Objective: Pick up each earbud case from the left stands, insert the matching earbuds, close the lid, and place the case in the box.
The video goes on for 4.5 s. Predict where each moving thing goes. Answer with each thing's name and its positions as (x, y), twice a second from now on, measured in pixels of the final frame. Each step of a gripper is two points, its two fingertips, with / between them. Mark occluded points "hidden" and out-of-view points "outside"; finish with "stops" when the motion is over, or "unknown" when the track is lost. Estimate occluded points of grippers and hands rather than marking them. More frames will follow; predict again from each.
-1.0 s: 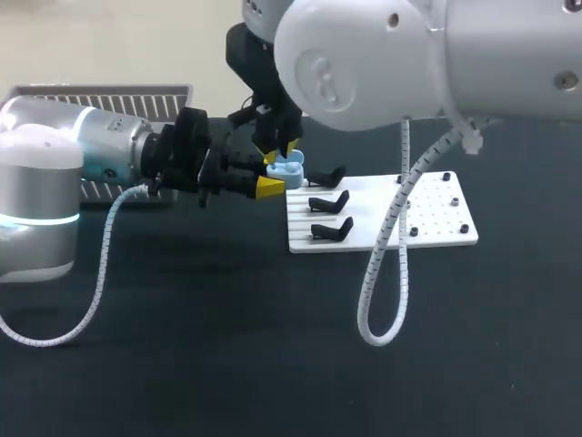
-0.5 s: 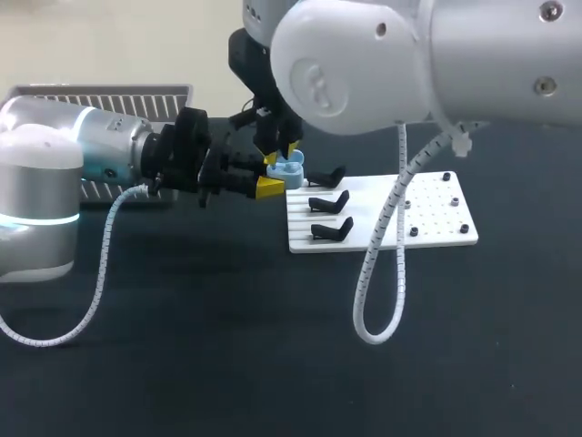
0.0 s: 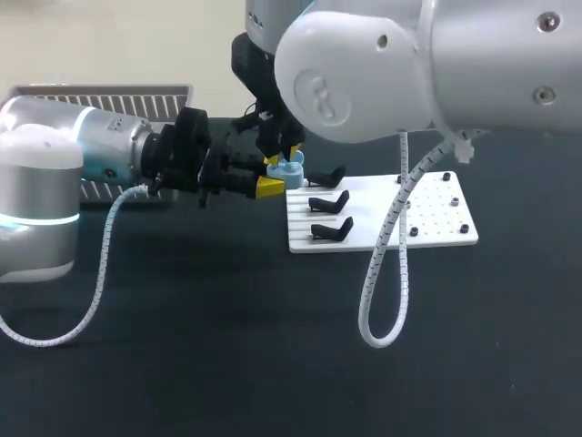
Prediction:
light blue earbud case: (286, 170) (286, 171) (286, 172) (286, 170) (286, 170) (286, 170) (286, 172) (285, 174) (255, 152) (140, 97)
robot's left gripper: (287, 173)/(283, 187) (287, 173)/(284, 187) (287, 174)/(284, 187) (287, 173)/(283, 187) (287, 173)/(283, 187) (287, 173)/(283, 187) (287, 173)/(283, 187) (287, 173)/(283, 187) (257, 152)/(255, 166) (141, 99)/(143, 113)
robot's right gripper: (275, 162)/(285, 158) (276, 162)/(285, 157) (274, 166)/(285, 161) (260, 144)/(312, 125) (283, 125)/(340, 114) (294, 137)/(348, 129) (291, 151)/(346, 141) (287, 132)/(345, 118) (302, 126)/(364, 111) (321, 135)/(381, 120)

